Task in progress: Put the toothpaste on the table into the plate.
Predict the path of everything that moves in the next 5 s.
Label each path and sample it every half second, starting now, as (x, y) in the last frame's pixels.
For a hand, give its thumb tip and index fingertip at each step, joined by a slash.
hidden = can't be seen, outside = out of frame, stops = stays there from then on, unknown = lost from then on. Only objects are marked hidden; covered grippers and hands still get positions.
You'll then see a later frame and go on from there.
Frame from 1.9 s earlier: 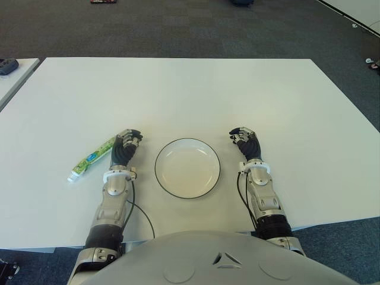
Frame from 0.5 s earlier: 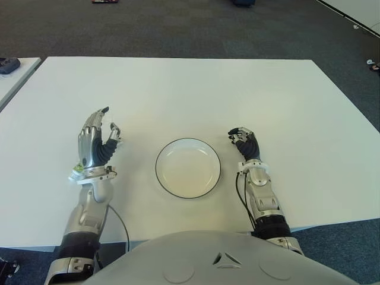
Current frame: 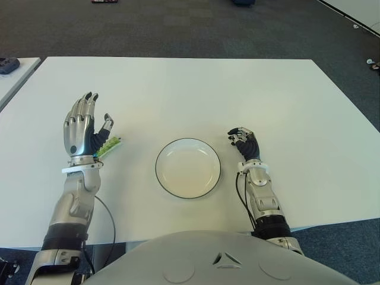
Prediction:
left robot hand: (107, 115)/(97, 94) (115, 119)/(107, 103) (119, 130)/(112, 116) (122, 139)/(115, 127) (116, 150)/(110, 138) (110, 153)/(102, 138) (110, 153)/(102, 138) (110, 154)/(103, 138) (107, 160)/(100, 145) (107, 160)/(102, 145) (109, 154)/(103, 140)
right robot hand: (232, 137)/(228, 133) (233, 137)/(229, 134) (233, 138)/(229, 134) (234, 138)/(230, 135) (235, 138)/(230, 135) (235, 138)/(230, 135) (235, 139)/(231, 135) (236, 139)/(232, 136) (238, 139)/(234, 136) stops

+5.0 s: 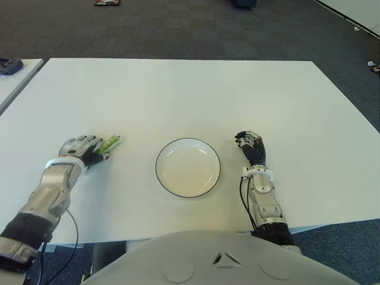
green toothpaste tube: (95, 156) (94, 154) (84, 150) (83, 150) (83, 152) (83, 154) (87, 152) (91, 132) (115, 102) (148, 96) (174, 107)
left robot hand: (109, 154)/(103, 140) (108, 151)/(102, 137) (100, 147)/(98, 137) (98, 144)/(98, 137) (99, 145)/(100, 139) (101, 146)/(103, 141) (106, 144)/(109, 139) (113, 123)/(113, 117) (134, 98)/(136, 88) (165, 97)/(169, 87) (193, 111)/(198, 102)

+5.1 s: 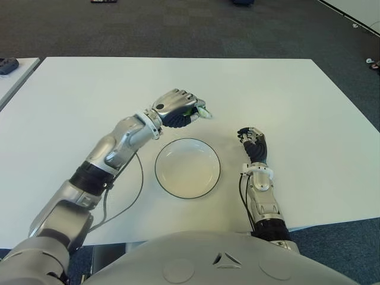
green toothpaste tube: (179, 109) (185, 131) (185, 144) (179, 148) (178, 151) (183, 155) (187, 159) stops
left robot hand: (198, 113)/(204, 105) (201, 137)/(208, 130) (201, 149)/(208, 143) (194, 156)/(202, 150) (191, 159)/(200, 150) (190, 160)/(204, 140) (190, 162)/(207, 129) (190, 160)/(207, 120) (185, 137)/(185, 95) (164, 109)/(157, 87) (141, 108)/(142, 100)

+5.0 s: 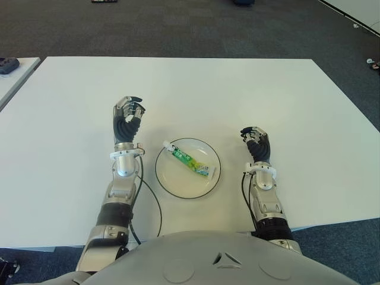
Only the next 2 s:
left robot hand: (141, 107)/(142, 100) (141, 117)/(142, 110) (142, 126)/(144, 119) (147, 131)/(149, 125) (152, 135)/(155, 129)

